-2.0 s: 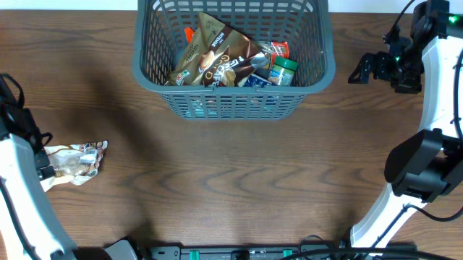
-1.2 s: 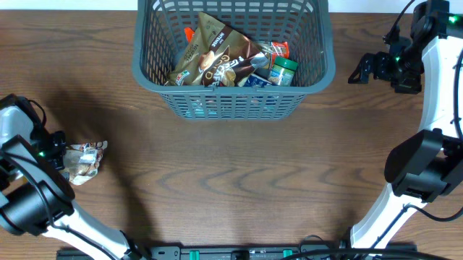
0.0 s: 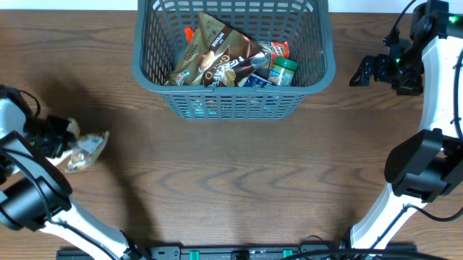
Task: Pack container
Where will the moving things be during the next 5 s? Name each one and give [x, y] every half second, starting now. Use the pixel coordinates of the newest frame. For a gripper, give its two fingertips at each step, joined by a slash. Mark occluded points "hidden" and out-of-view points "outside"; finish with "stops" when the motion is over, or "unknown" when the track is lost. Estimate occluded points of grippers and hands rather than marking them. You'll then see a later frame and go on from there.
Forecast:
white and brown snack pouch: [74, 147] [72, 68] [171, 23] [204, 35] [236, 47] [269, 59] [272, 66] stops
robot's left gripper: [76, 143]/[77, 143] [65, 52]/[65, 51] outside [240, 11]/[240, 12] [248, 33]/[253, 59] outside/[211, 22] [50, 55]/[100, 49] [59, 120]/[112, 116] [110, 143]/[154, 154] [105, 145]/[149, 155] [104, 145]/[149, 155]
robot's right gripper: [357, 84]/[393, 92] [357, 84]/[393, 92] [357, 84]/[393, 92] [365, 83]/[400, 95] [365, 81]/[399, 94] [356, 64]/[390, 71] [354, 43]/[395, 45] [389, 68]/[444, 73] [365, 134]/[414, 138] [338, 155]/[378, 155] [337, 155]/[378, 155]

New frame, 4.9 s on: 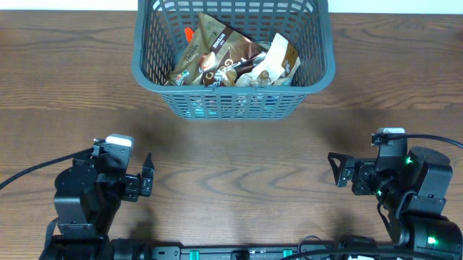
robot's left gripper: [104, 145]/[149, 155] [104, 145]/[149, 155] [104, 146]/[149, 156] [104, 146]/[149, 156] [104, 146]/[149, 156] [104, 146]/[149, 156] [104, 146]/[149, 156] [104, 146]/[149, 156] [107, 162]/[151, 172] [115, 149]/[158, 158] [108, 145]/[149, 146]
robot's right gripper: [337, 155]/[378, 155] [321, 167]/[359, 156] [310, 148]/[350, 135] [310, 152]/[349, 142] [321, 148]/[361, 142] [339, 142]/[378, 147] [342, 141]/[381, 148] stops

